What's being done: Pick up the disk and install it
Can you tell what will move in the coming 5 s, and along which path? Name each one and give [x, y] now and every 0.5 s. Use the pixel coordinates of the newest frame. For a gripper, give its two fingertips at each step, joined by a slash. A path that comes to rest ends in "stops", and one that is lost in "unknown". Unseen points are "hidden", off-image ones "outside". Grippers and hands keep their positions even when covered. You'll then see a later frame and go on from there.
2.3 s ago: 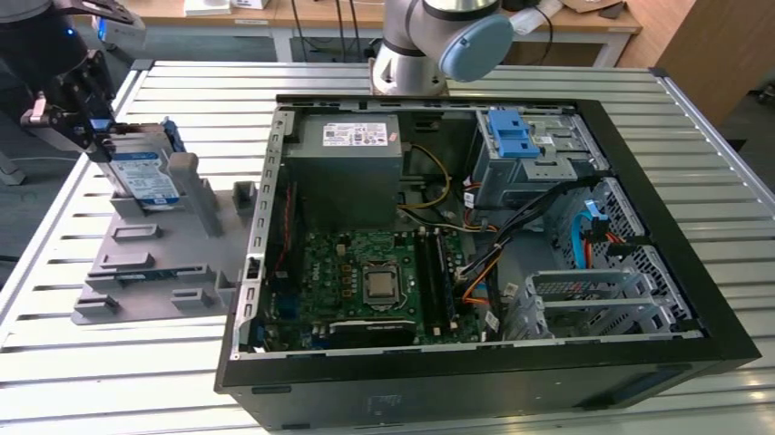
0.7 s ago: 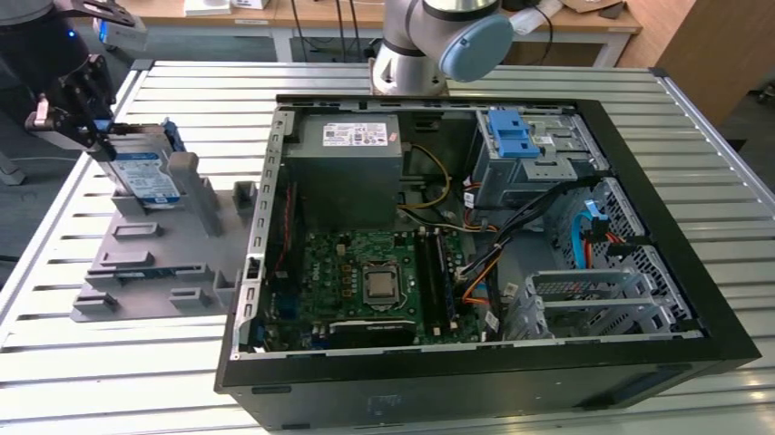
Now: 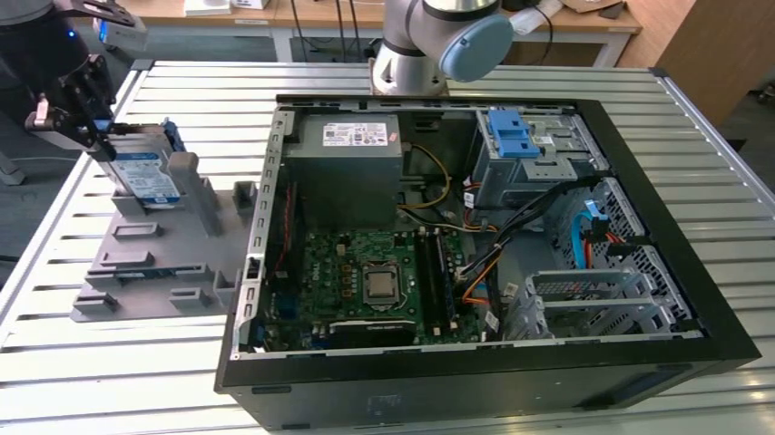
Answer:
hard disk in blue caddy: [147, 168] [146, 167] [145, 166] [143, 164] [142, 162] [141, 159] [140, 156] [138, 154] [137, 151] stops
gripper: [116, 149]/[108, 164] [115, 149]/[108, 164] [114, 147]/[107, 162] [113, 145]/[105, 160] [111, 143]/[103, 158] [110, 140]/[102, 155] [108, 137]/[100, 152] [106, 134]/[97, 149] [104, 131]/[96, 146] [102, 128]/[93, 143] [101, 126]/[92, 141]

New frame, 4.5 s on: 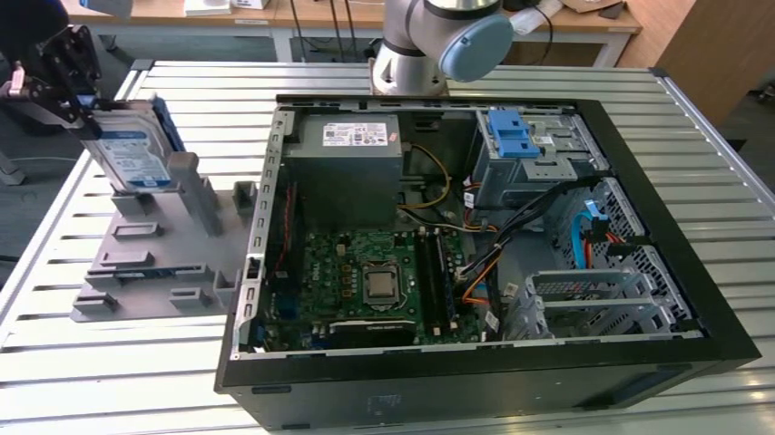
hard disk in blue caddy: [136, 149] [134, 146] [134, 145] [133, 144] [133, 143] [131, 140] [129, 137] [127, 133] [125, 130] [123, 127] [122, 123]
gripper: [102, 128]/[93, 143] [101, 126]/[92, 141] [99, 124]/[91, 139] [99, 124]/[90, 139] [98, 123]/[90, 138] [96, 120]/[88, 135] [94, 116]/[85, 131] [91, 112]/[82, 127] [89, 109]/[80, 124] [87, 106]/[78, 121] [85, 101]/[75, 116]

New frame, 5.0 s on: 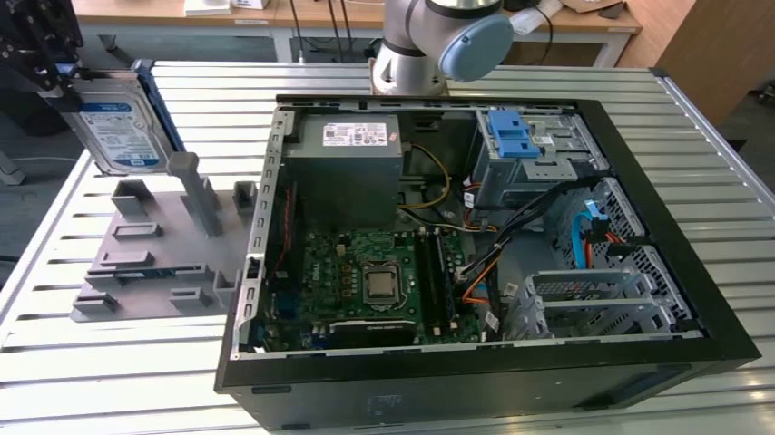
hard disk in blue caddy: [122, 123] [121, 120] [119, 117] [117, 114] [116, 109] [113, 104] [111, 98] [109, 93] [107, 87] [103, 82] [100, 77]
gripper: [85, 101]/[75, 116] [83, 98]/[73, 113] [80, 94]/[70, 109] [78, 90]/[67, 105] [75, 86]/[64, 101] [72, 82]/[61, 97] [69, 77]/[58, 91] [64, 70]/[53, 85] [60, 63]/[48, 78] [56, 56]/[43, 71] [53, 52]/[41, 67]

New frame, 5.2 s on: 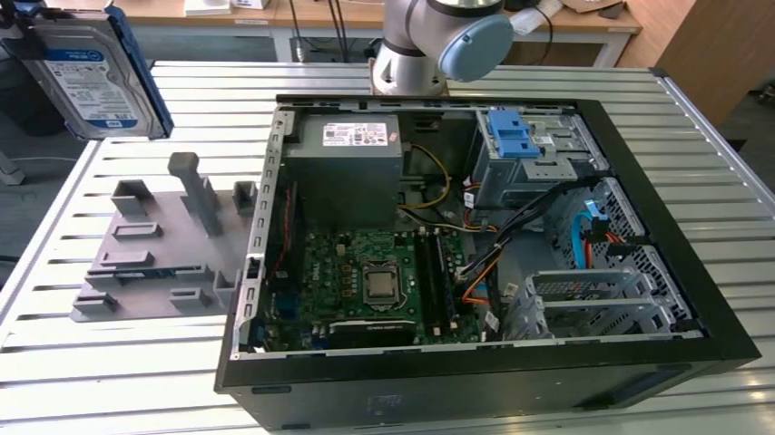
hard disk in blue caddy: [99, 75] [95, 67] [90, 58] [84, 48] [79, 40] [75, 32] [71, 25] [70, 23] [75, 23] [83, 25] [92, 27]
gripper: [52, 50]/[39, 65] [47, 43]/[35, 58] [41, 33]/[27, 48] [33, 21]/[19, 35] [25, 8]/[10, 23] outside/[2, 11] outside outside outside/[1, 3] outside/[9, 4] outside/[20, 6]

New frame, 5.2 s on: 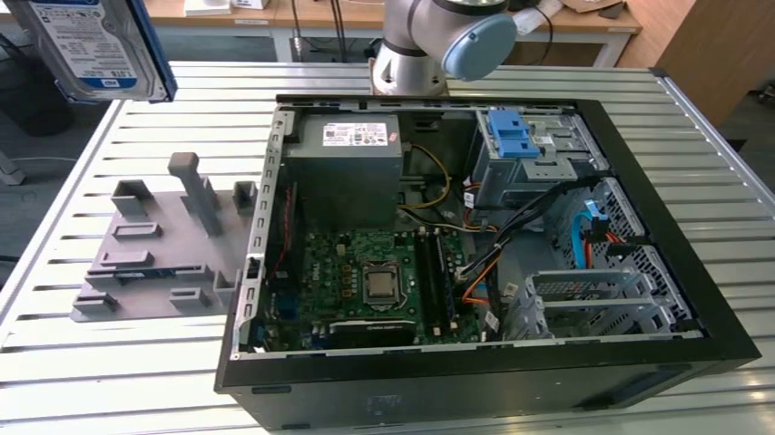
hard disk in blue caddy: [96, 28] [104, 30] [112, 31] [120, 33] [128, 35] [135, 37] [143, 39] [150, 41] [156, 43] [164, 44] [174, 47]
gripper: outside/[24, 7] outside/[34, 8] outside/[43, 10] outside/[49, 12] [72, 1]/[59, 15] [83, 3]/[70, 18] [92, 5]/[80, 20] [94, 5]/[82, 20] [98, 5]/[86, 21] [111, 7]/[100, 22] [125, 8]/[114, 24]

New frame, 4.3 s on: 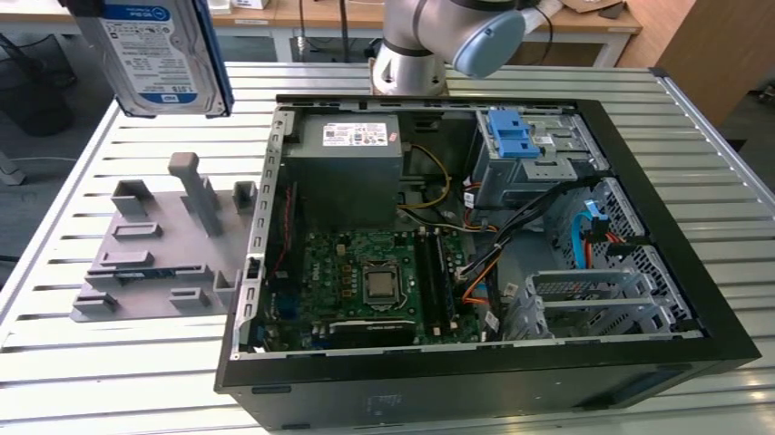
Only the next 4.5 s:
hard disk in blue caddy: [160, 43] [170, 46] [180, 48] [190, 51] [199, 53] [206, 55] [209, 56] [213, 57] stops
gripper: [105, 6]/[93, 21] [119, 8]/[108, 23] [133, 10]/[122, 25] [144, 13]/[134, 29] [151, 15]/[141, 31] [155, 16]/[145, 32] [155, 16]/[145, 32] [156, 16]/[147, 32] [163, 17]/[154, 33] [174, 19]/[165, 35]

